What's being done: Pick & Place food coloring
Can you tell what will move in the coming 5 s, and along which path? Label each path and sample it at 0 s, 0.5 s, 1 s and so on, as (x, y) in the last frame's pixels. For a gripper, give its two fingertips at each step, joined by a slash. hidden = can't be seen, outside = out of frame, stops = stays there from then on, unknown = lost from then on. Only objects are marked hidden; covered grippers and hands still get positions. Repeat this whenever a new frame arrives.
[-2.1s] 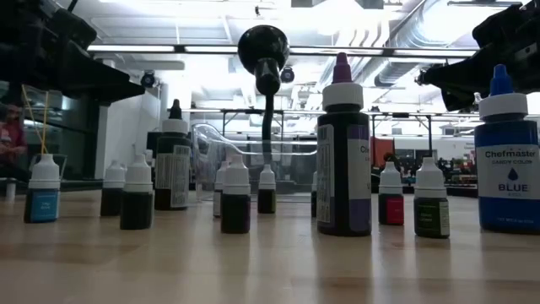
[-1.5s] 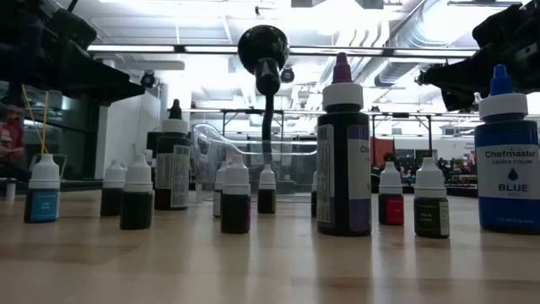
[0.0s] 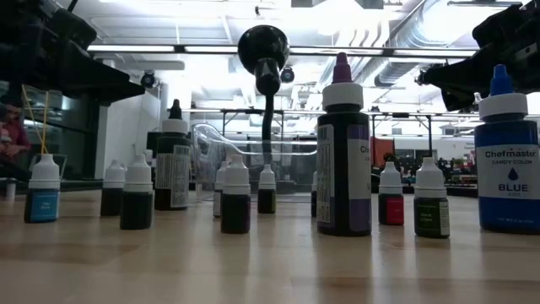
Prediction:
robot's right gripper: (423, 81)/(423, 81) (423, 81)/(423, 81) (422, 79)/(422, 79) (407, 19)/(407, 19) (377, 7)/(377, 7) (394, 30)/(394, 30) (416, 57)/(416, 57) (413, 77)/(413, 77) (417, 127)/(419, 131) (358, 141)/(363, 147) (357, 148)/(369, 155)

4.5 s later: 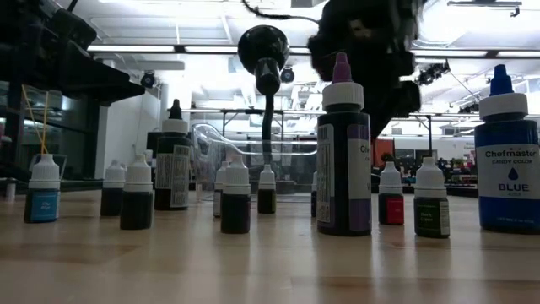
small dark dropper bottle with white cap: hidden hidden hidden hidden hidden hidden hidden hidden hidden (370, 115) (354, 57)
robot's right gripper: (358, 141)/(363, 147) (357, 148)/(369, 155) (353, 168)/(368, 174) (350, 182)/(365, 186) (352, 187)/(367, 189) (354, 187)/(363, 189) (357, 187)/(363, 189) (357, 187)/(362, 188) (360, 169)/(364, 170) (370, 106)/(373, 110) (350, 46)/(352, 53)

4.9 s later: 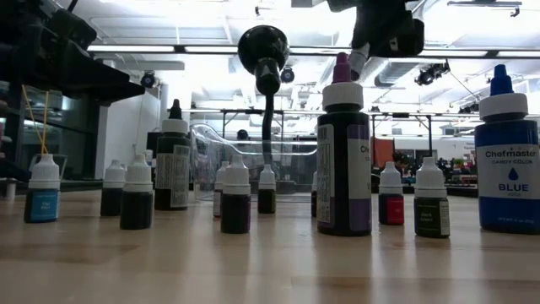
small dark dropper bottle with white cap: (358, 62) (338, 39) (323, 67) (315, 118) (313, 160) (310, 174) (310, 180) (312, 182) hidden hidden hidden
robot's right gripper: (355, 52)/(357, 59) (334, 23)/(337, 28) (320, 63)/(324, 65) (306, 122)/(311, 123) (313, 155)/(318, 155) (313, 167)/(319, 167) (311, 174)/(316, 174) (310, 177)/(315, 176) (309, 176)/(317, 176) stops

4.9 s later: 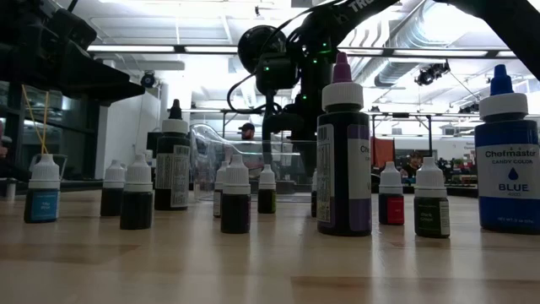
robot's right gripper: (312, 176)/(321, 176) (311, 173)/(320, 173) (316, 160)/(325, 159) (313, 137)/(321, 137) (322, 75)/(329, 80) (383, 29)/(378, 51) (432, 86)/(399, 108) (400, 127)/(375, 144) (409, 167)/(385, 177) (392, 170)/(375, 178) (395, 175)/(379, 182)

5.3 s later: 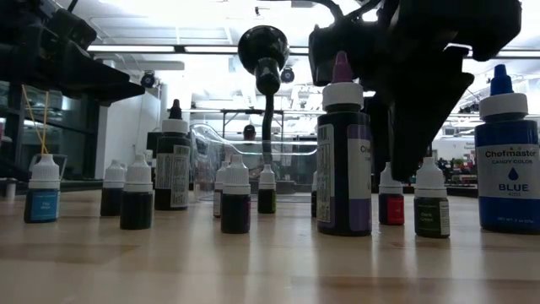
small red-label dropper bottle: (391, 194) (391, 194) (391, 194) (389, 189) (377, 152) (337, 92) (296, 41) (274, 30) (270, 83) (299, 144) (315, 160)
robot's right gripper: (398, 184)/(382, 190) (397, 185)/(384, 189) (393, 186)/(386, 188) (392, 185)/(388, 187) (373, 144)/(371, 146) (334, 59)/(335, 63) (294, 38)/(296, 41) (270, 13)/(272, 18) (269, 84)/(272, 85) (298, 138)/(302, 138) (313, 159)/(317, 159)

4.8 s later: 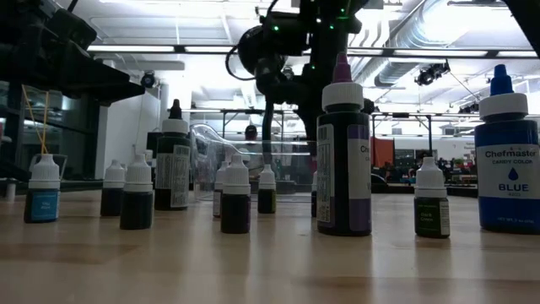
robot's right gripper: (314, 156)/(318, 156) (320, 166)/(324, 166) (321, 167)/(326, 167) (321, 167)/(327, 167) (321, 170)/(328, 170) (319, 170)/(325, 170) (315, 141)/(321, 141) (341, 70)/(344, 73) (390, 41)/(381, 58) (456, 74)/(410, 102) (452, 132)/(402, 146)

